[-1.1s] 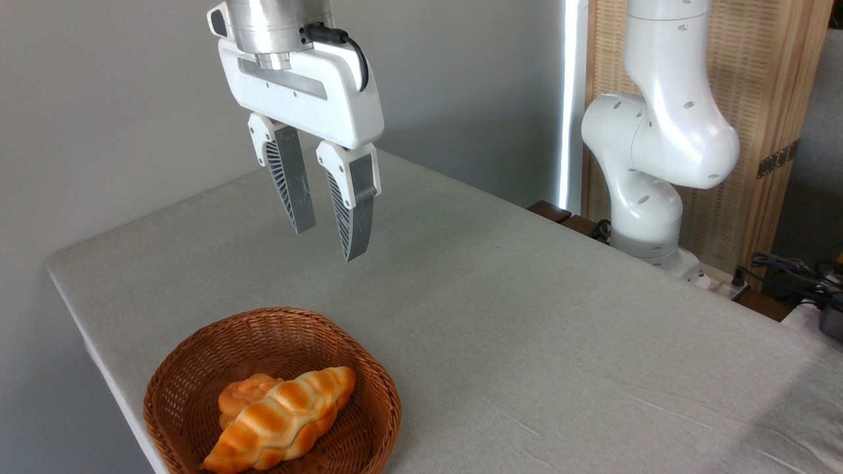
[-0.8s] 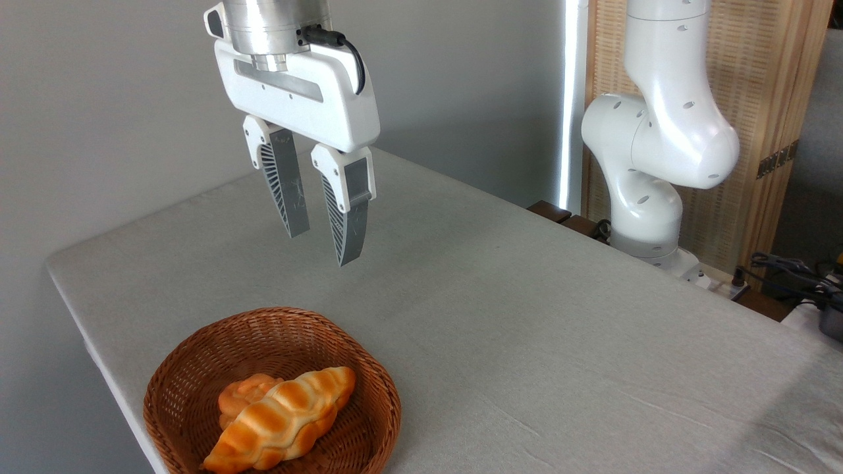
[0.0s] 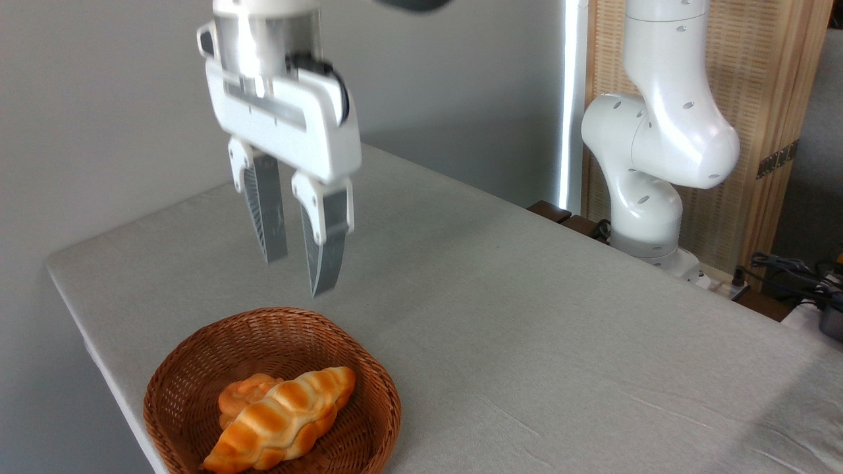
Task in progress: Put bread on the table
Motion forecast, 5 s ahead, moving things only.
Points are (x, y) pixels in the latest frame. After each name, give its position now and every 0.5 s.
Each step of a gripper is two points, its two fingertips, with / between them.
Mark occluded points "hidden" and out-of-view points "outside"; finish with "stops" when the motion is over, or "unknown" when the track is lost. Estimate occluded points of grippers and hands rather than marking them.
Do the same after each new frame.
long braided bread loaf: (281, 420) (281, 420) (281, 420) (276, 408) (271, 396) (282, 384) (356, 374) (430, 365) (475, 361) (478, 364) (479, 366)
robot gripper: (274, 261)/(320, 295) (296, 357)/(339, 392) (291, 387)/(328, 423) (290, 373)/(320, 403) (289, 358)/(313, 383) (302, 346)/(321, 366) (373, 342)/(389, 359) (443, 338)/(457, 353) (466, 321)/(483, 338) (420, 285)/(446, 312) (376, 254)/(410, 289)

